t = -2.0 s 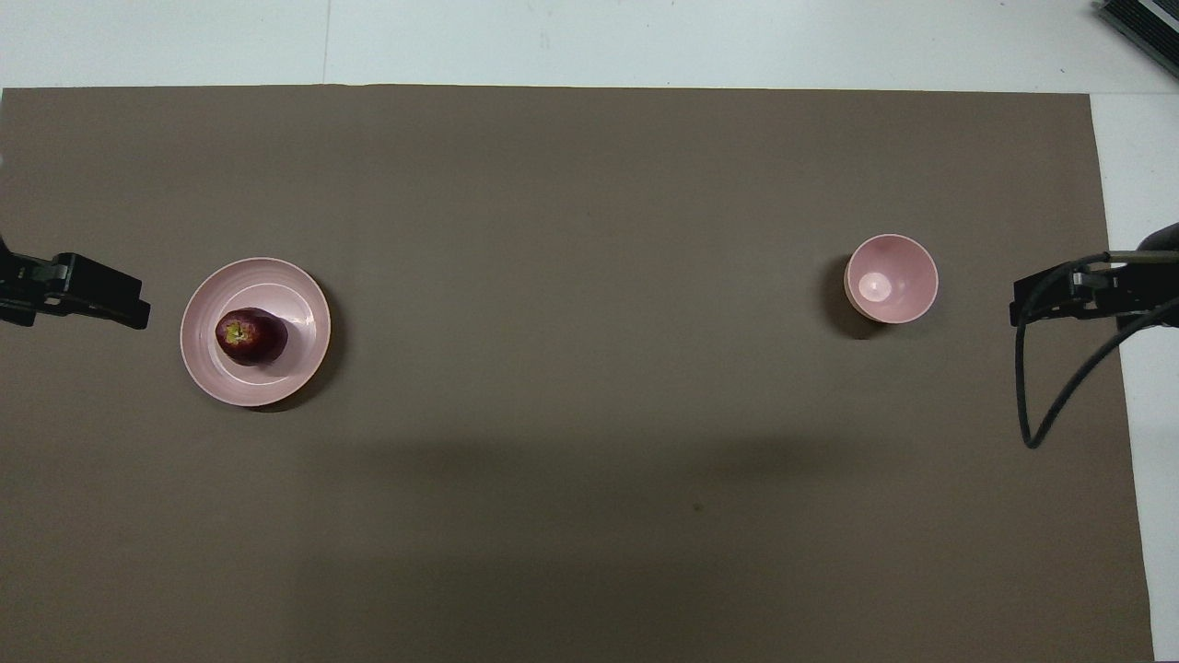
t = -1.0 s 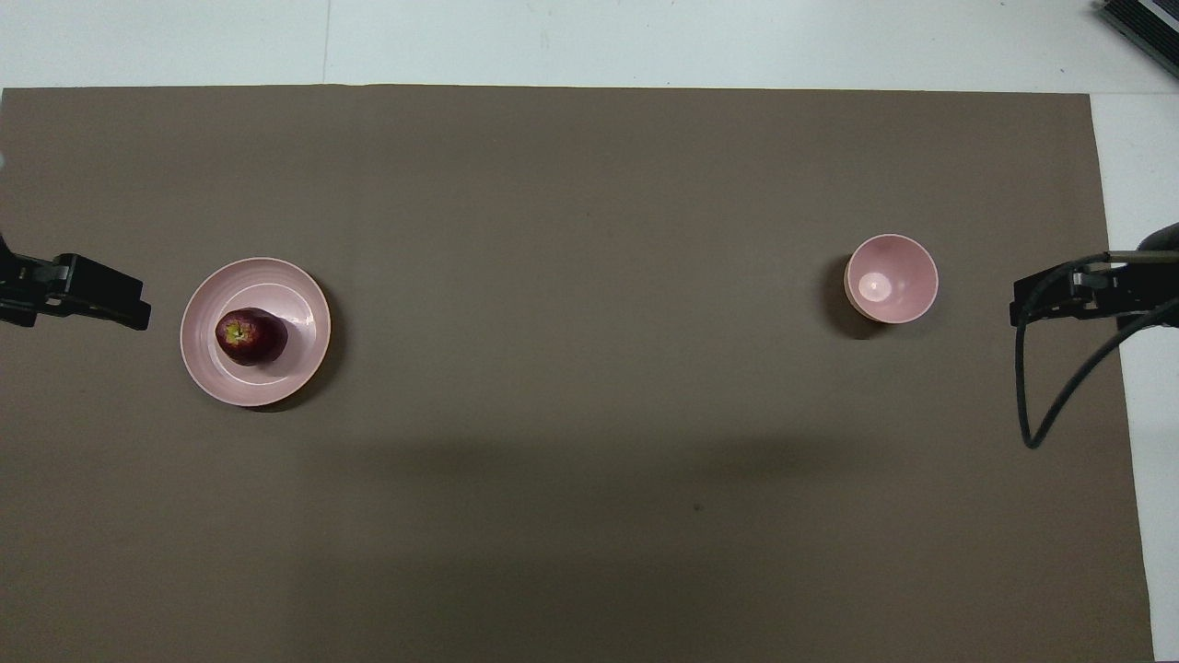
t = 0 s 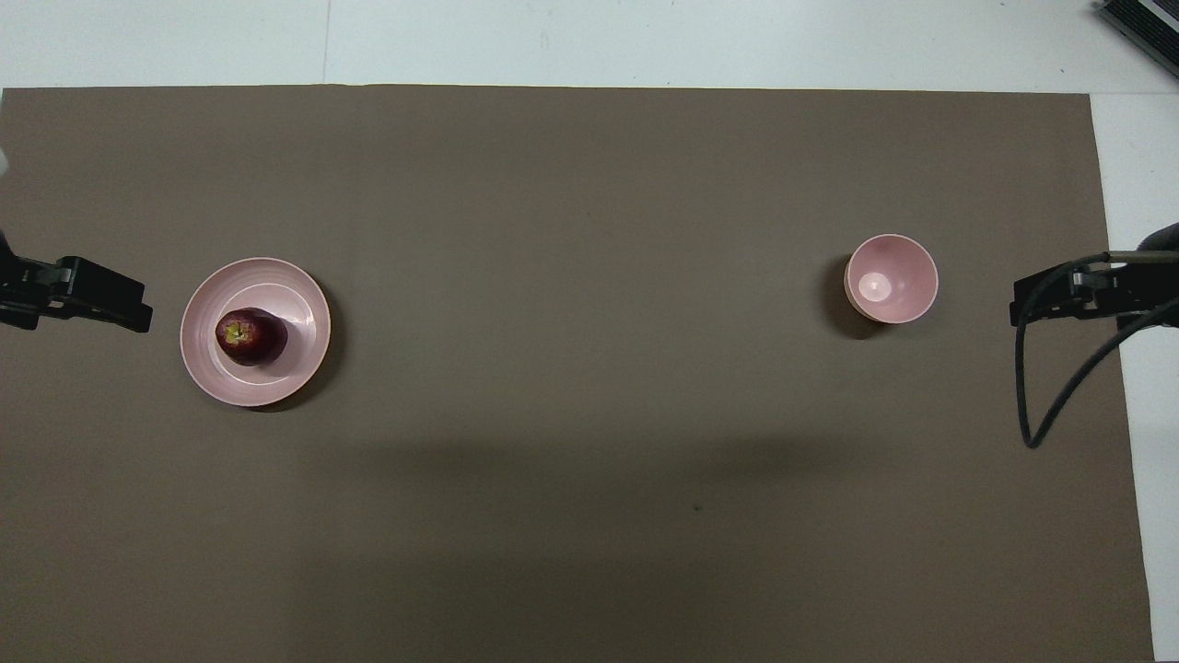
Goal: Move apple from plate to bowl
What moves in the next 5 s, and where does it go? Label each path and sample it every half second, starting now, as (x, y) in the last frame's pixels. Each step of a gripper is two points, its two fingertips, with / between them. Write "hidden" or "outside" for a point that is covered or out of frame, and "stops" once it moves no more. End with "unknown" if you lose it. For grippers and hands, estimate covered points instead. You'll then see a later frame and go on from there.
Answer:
dark red apple: (251, 335) (251, 335) (251, 335) (251, 335) (251, 335) (251, 335) (249, 334) (241, 331) (235, 329) (290, 321) (394, 311)
robot's left gripper: (139, 319)/(31, 317) (141, 321)/(35, 319) (194, 317)/(100, 316) (243, 331)/(164, 331) (279, 328)/(208, 328) (282, 329)/(213, 328) (272, 320)/(211, 320) (266, 314)/(208, 314) (269, 308)/(209, 320) (327, 285)/(285, 326) (425, 272)/(398, 333)
robot's right gripper: (1119, 323)/(1020, 315) (1119, 323)/(1020, 315) (1119, 323)/(1020, 315) (1119, 323)/(1020, 315) (1119, 323)/(1020, 316) (1074, 331)/(977, 329) (1041, 356)/(946, 357) (1054, 380)/(962, 393) (937, 356)/(866, 360) (789, 330)/(747, 319) (695, 314)/(675, 298)

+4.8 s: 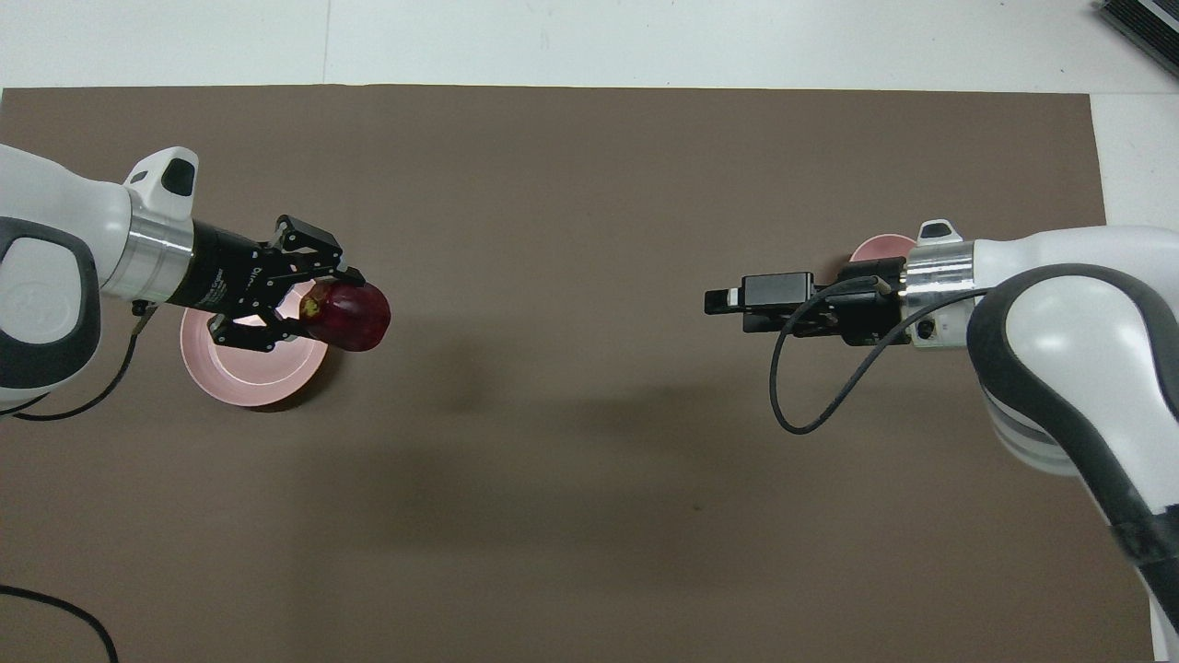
dark red apple: (346, 313) (447, 308) (534, 310) (585, 326) (605, 340) (615, 348) (620, 354) (635, 358) (670, 369) (716, 385) (786, 379)
robot's left gripper: (374, 276)/(340, 328) (477, 270)/(455, 336) (561, 271)/(542, 339) (592, 286)/(571, 354) (617, 305)/(593, 372) (617, 308)/(593, 375) (617, 311)/(593, 378) (626, 321)/(601, 387) (599, 318)/(562, 395) (515, 318)/(467, 379) (391, 284)/(328, 323)
robot's right gripper: (732, 321)/(701, 304) (647, 323)/(633, 310) (623, 335)/(615, 332) (623, 339)/(618, 343) (616, 350)/(609, 353) (611, 353)/(605, 355) (612, 355)/(606, 358) (626, 363)/(616, 371) (667, 357)/(654, 366) (724, 385)/(699, 404) (809, 373)/(768, 401)

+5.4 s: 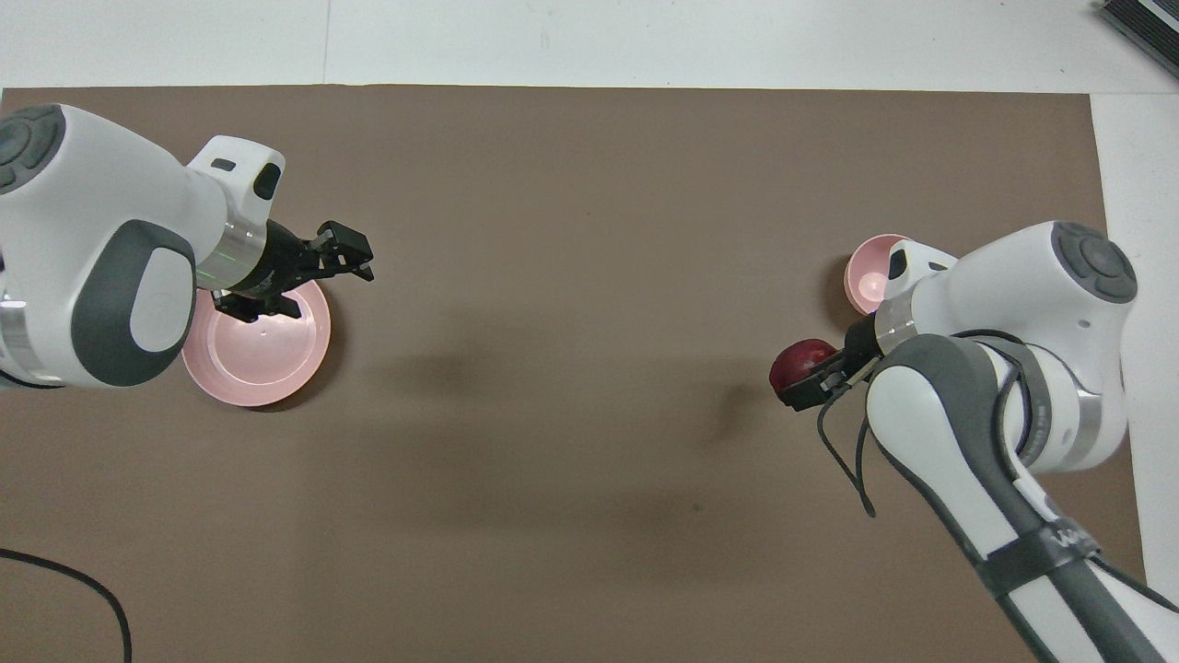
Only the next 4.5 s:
dark red apple: (805, 372) (910, 280) (916, 267) (903, 273) (894, 277) (889, 286) stops
robot's left gripper: (306, 259)/(230, 283) (190, 284)/(94, 286) (146, 289)/(40, 288) (142, 291)/(34, 287) (124, 289)/(16, 289) stops
robot's right gripper: (885, 328)/(836, 365) (942, 266)/(892, 310) (946, 251)/(901, 294) (934, 255)/(889, 297) (940, 254)/(889, 302) (951, 269)/(890, 308) (997, 276)/(917, 293) (1051, 305)/(963, 307) (1094, 318)/(1002, 316) (1094, 317)/(999, 319)

